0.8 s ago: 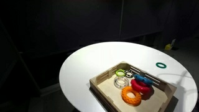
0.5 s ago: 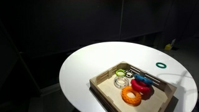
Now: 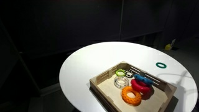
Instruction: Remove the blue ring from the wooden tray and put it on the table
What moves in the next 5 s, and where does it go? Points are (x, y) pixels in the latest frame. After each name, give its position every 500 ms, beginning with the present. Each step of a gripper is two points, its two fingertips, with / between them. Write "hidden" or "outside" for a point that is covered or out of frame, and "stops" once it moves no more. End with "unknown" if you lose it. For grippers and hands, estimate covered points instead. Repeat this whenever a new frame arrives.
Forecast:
gripper: outside outside outside outside outside (182, 54)/(178, 60) (165, 62)/(157, 67) (160, 65)/(152, 70) (159, 66)/(151, 71) (152, 69)/(144, 75) (148, 73)/(140, 80)

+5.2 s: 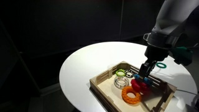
blue ring: (143, 80) (144, 80) (144, 71) (144, 61) (146, 53) (157, 53) (165, 57) (168, 60) (165, 66) (163, 70) (163, 70)
gripper: (146, 76)/(140, 81) (143, 79)/(140, 82) (139, 72)/(136, 74) (139, 58)/(136, 59) (145, 52)/(143, 53) (156, 53)/(154, 54) (165, 57)/(162, 58) (168, 59)/(164, 60) (171, 57)/(162, 61) (173, 59)/(164, 63) (182, 55)/(173, 59)

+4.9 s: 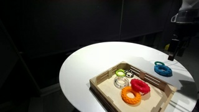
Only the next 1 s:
gripper: (179, 57)/(171, 61) (188, 49)/(180, 53) (195, 41)/(188, 45)

